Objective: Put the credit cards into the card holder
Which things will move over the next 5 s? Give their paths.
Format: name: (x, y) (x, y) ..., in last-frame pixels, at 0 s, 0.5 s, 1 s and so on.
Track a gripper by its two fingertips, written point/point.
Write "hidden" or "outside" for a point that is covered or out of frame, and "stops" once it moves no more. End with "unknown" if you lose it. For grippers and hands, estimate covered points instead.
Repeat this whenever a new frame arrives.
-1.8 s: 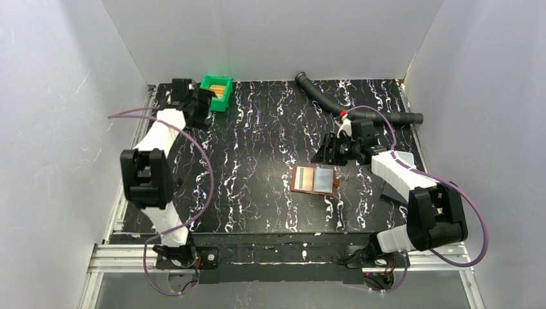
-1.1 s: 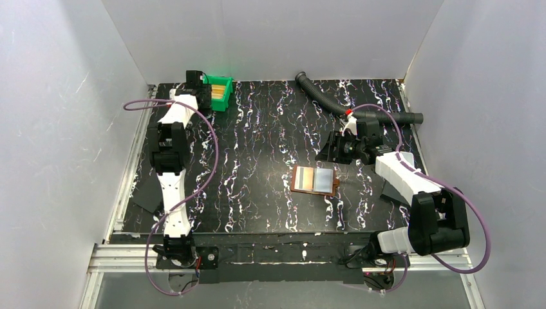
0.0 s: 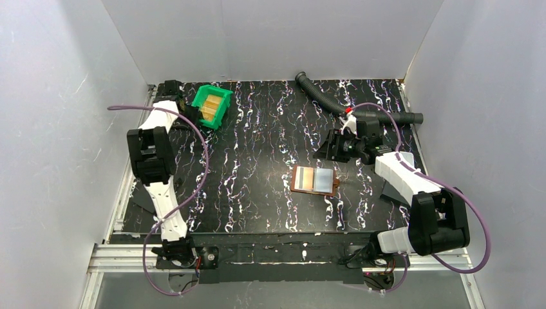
green plastic bin: (212, 106) (225, 138) (235, 168) stops
orange credit card: (211, 106) (224, 140) (232, 172) (231, 174) (230, 174) (229, 173) (229, 173) (231, 174) (233, 175) (232, 175) (231, 170)
robot's left gripper: (203, 123)/(204, 120) (206, 152)/(208, 151) (211, 173)/(214, 172) (211, 175)/(214, 174) (211, 175)/(214, 174) (211, 173)/(213, 172) (210, 173)/(212, 172) (211, 173)/(214, 172) (213, 173)/(216, 173) (213, 175)/(215, 174) (199, 180)/(213, 177)
robot's right gripper: (313, 156)/(322, 157) (276, 161)/(286, 161) (250, 152)/(261, 152) (227, 174)/(231, 174) (227, 174)/(231, 174) (224, 172)/(226, 171) (223, 171)/(224, 170) (220, 168)/(222, 167) (219, 168)/(220, 168) (222, 170)/(222, 170) (219, 164)/(219, 164)

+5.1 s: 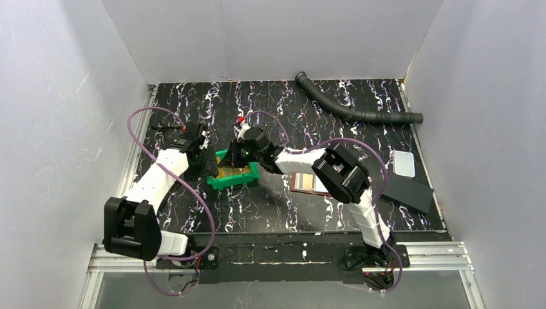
orange credit card: (230, 169) (230, 162) (229, 147) (229, 144) (230, 145) (230, 148) (229, 155) (226, 150) stops
robot's left gripper: (198, 179)/(214, 176) (209, 164)/(230, 156) (217, 158)/(230, 146) (223, 155)/(227, 150) (223, 153)/(226, 149) (225, 153)/(225, 152) (223, 157)/(224, 157) (222, 152)/(222, 151) stops
robot's right gripper: (219, 164)/(219, 164) (231, 156)/(231, 156) (234, 140)/(234, 140) (235, 140)/(235, 140) (236, 140)/(236, 140) (236, 144)/(236, 144) (238, 150)/(239, 156) (238, 156)/(238, 159) (235, 155)/(235, 157) stops

